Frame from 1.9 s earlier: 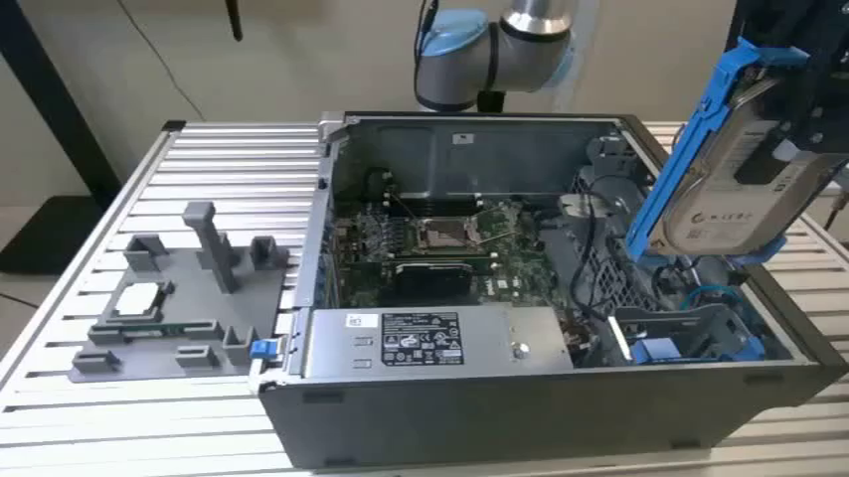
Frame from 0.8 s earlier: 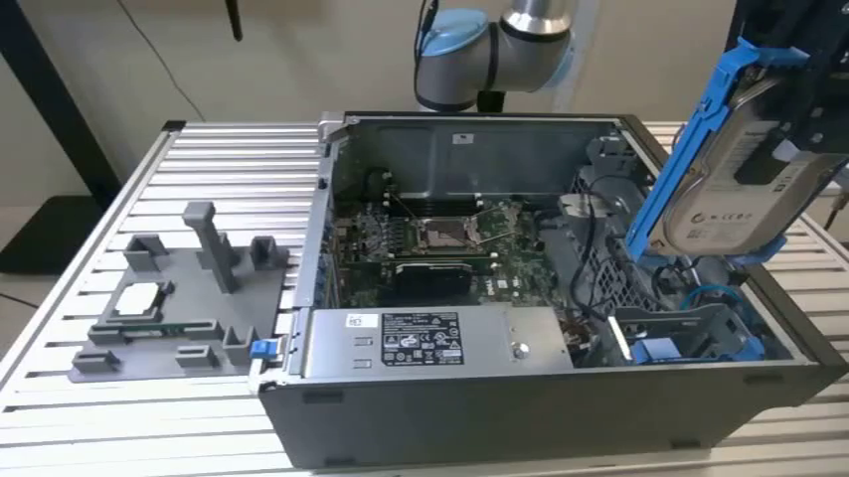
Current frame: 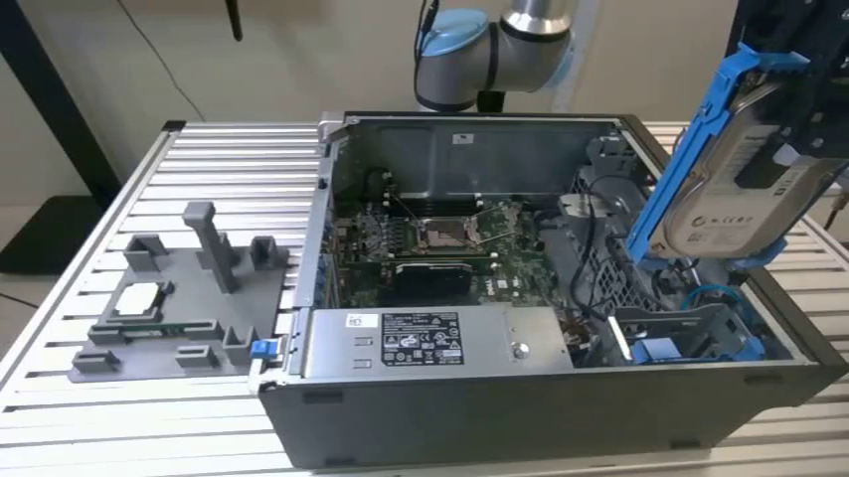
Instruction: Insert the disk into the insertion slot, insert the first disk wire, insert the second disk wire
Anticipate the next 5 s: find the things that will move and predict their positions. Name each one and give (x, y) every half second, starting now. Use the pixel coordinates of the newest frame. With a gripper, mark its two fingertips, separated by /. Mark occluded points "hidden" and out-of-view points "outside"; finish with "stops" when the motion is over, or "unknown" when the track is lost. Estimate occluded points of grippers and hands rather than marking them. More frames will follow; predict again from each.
hard disk in blue caddy: (743, 166) (744, 170) (745, 176) (746, 187) (747, 194) (747, 203) (746, 212) (745, 220) (741, 225) (739, 232) (733, 241)
gripper: (733, 185)/(733, 185) (732, 188)/(732, 188) (732, 196)/(732, 196) (733, 203)/(733, 203) (735, 210)/(735, 210) (736, 217)/(736, 217) (735, 225)/(735, 225) (733, 232)/(733, 232) (730, 237)/(730, 237) (727, 243)/(727, 243) (724, 249)/(724, 249)

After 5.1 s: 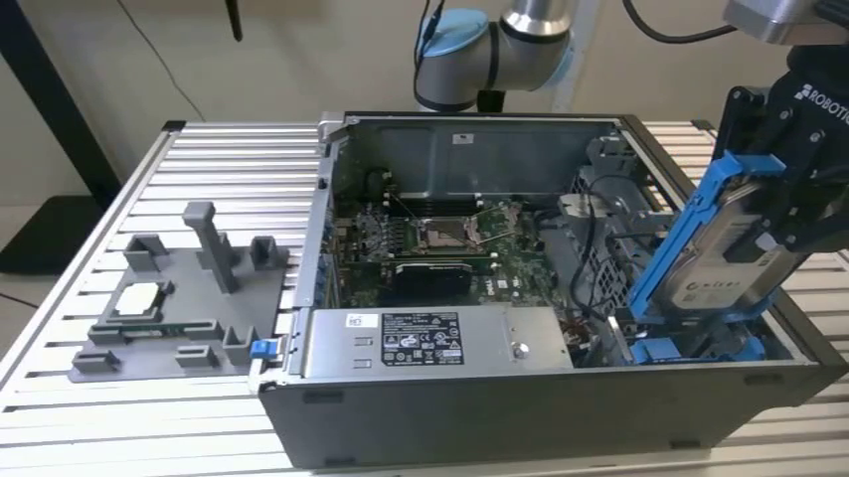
hard disk in blue caddy: (732, 242) (729, 248) (725, 254) (721, 260) (717, 265) (714, 268) (711, 270) (707, 272) (703, 278) (699, 286) (695, 291)
gripper: (723, 250)/(723, 250) (720, 256)/(720, 256) (716, 262)/(716, 262) (712, 267)/(712, 267) (709, 270)/(709, 270) (707, 273)/(707, 273) (703, 273)/(703, 273) (699, 275)/(699, 275) (694, 280)/(694, 280) (689, 286)/(689, 286) (684, 293)/(684, 293)

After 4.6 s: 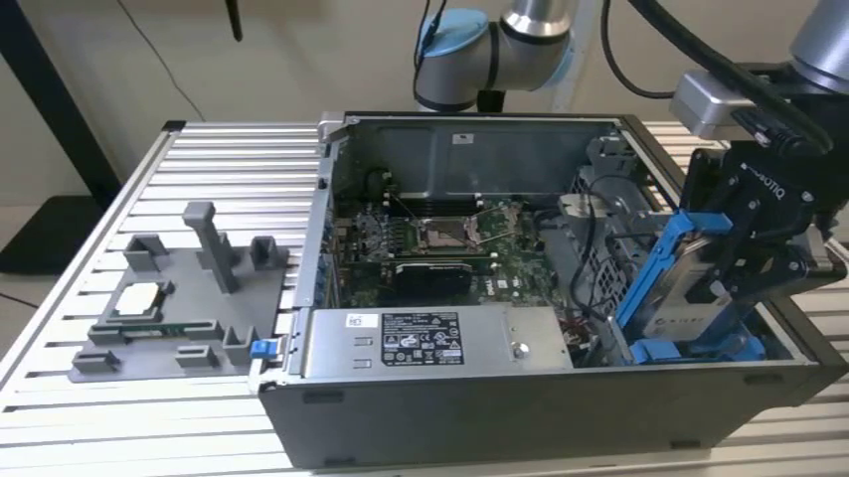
hard disk in blue caddy: (698, 288) (694, 292) (678, 321) (655, 360) stops
gripper: (688, 288)/(688, 288) (683, 294)/(683, 294) (669, 250)/(715, 327) (671, 247)/(718, 324) (676, 239)/(725, 315) (681, 229)/(733, 306) (682, 223)/(734, 299) (670, 211)/(719, 283) (662, 202)/(707, 270) (659, 204)/(703, 272) (656, 201)/(698, 270)

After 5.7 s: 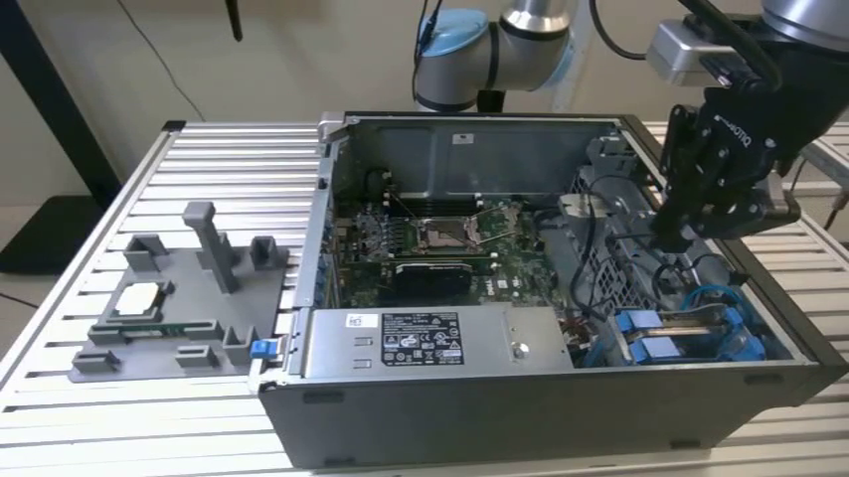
gripper: (653, 200)/(693, 269) (651, 197)/(689, 267) (651, 198)/(691, 268) (652, 199)/(692, 270) (652, 199)/(693, 270) (652, 200)/(693, 270) (664, 241)/(664, 241) (664, 241)/(664, 241) (664, 241)/(664, 241) (664, 242)/(664, 242) (668, 246)/(668, 246)

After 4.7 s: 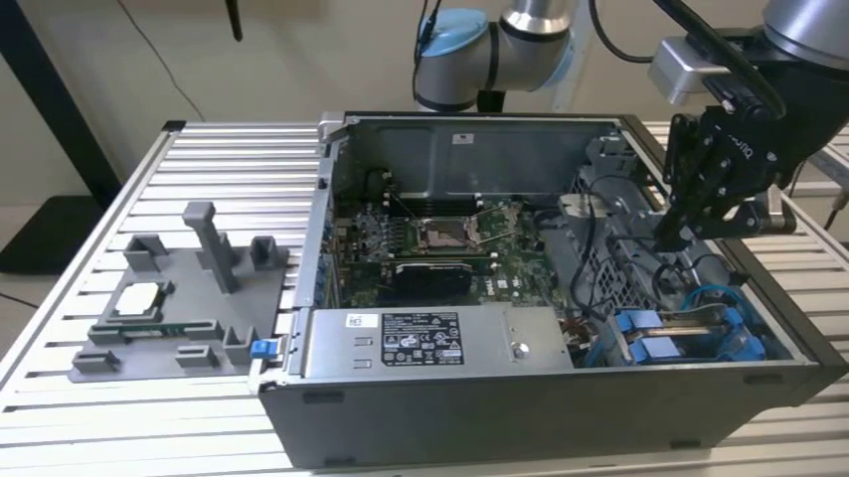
black disk wire: (630, 240) (634, 240) (638, 241) (642, 241) (647, 241) (652, 242) (657, 242) (662, 242) stops
gripper: (665, 244)/(665, 244) (671, 248)/(671, 248) (678, 254)/(678, 254) (685, 259)/(685, 259) (693, 264)/(693, 264) (700, 270)/(700, 270) (706, 275)/(706, 275) (710, 281)/(710, 281) (712, 286)/(712, 286) stops

